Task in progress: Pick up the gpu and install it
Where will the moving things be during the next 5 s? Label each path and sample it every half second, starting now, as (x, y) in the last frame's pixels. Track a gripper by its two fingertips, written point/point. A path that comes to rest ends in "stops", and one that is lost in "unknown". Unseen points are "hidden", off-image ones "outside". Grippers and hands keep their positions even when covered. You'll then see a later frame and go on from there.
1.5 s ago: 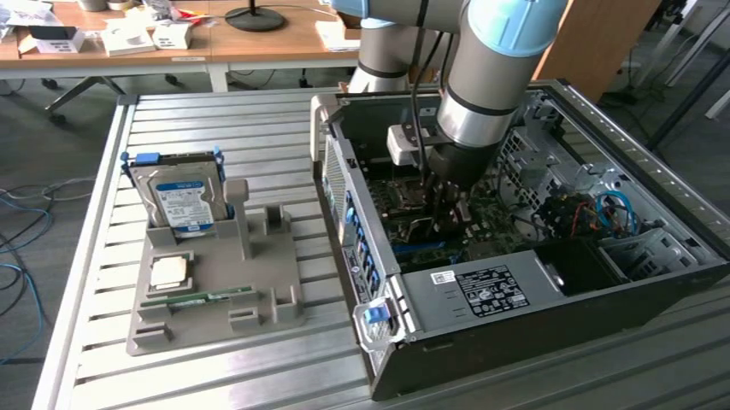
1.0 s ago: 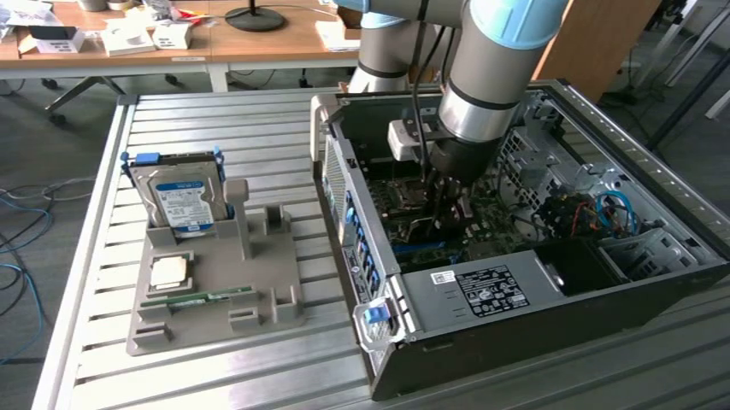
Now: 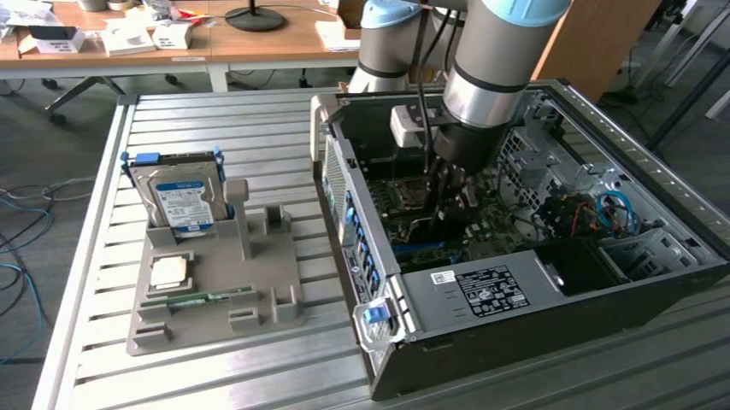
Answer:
gripper: (431, 207)/(438, 223) (433, 201)/(440, 217) (435, 194)/(442, 211) (437, 187)/(445, 204) (439, 180)/(447, 197) (441, 173)/(449, 190) stops

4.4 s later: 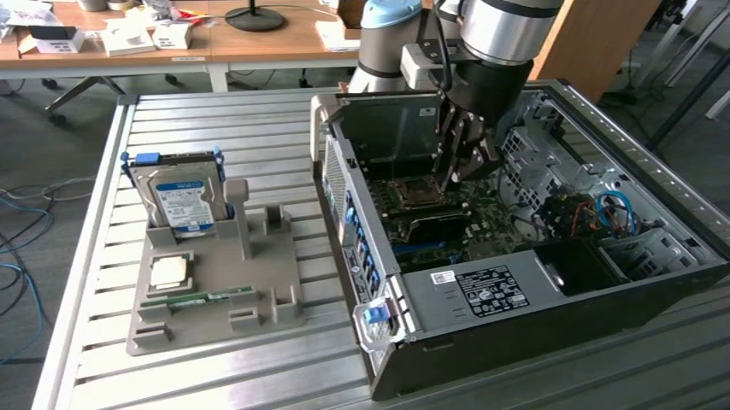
gripper: (442, 172)/(450, 188) (442, 172)/(450, 188) (443, 173)/(449, 187) (446, 179)/(446, 181) (446, 180)/(446, 180) (446, 180)/(446, 180) (445, 183)/(445, 183) (443, 187)/(443, 188) (442, 191)/(442, 191) stops

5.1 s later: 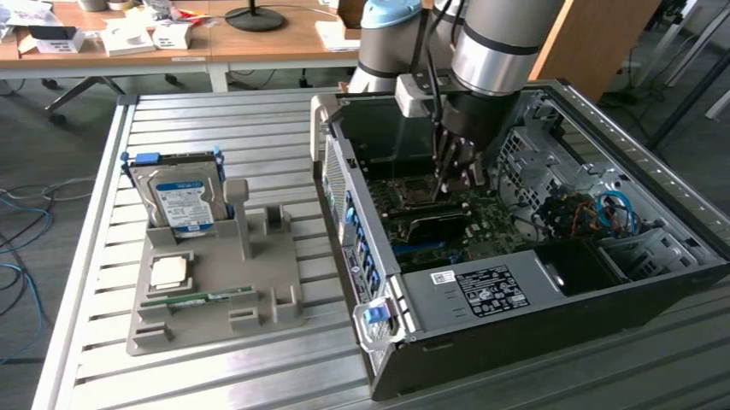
gripper: (440, 196)/(440, 197) (439, 200)/(439, 201) (438, 203)/(438, 204) (436, 207)/(437, 207) (436, 208)/(436, 208) (433, 208)/(433, 209) (432, 210)/(433, 211) stops

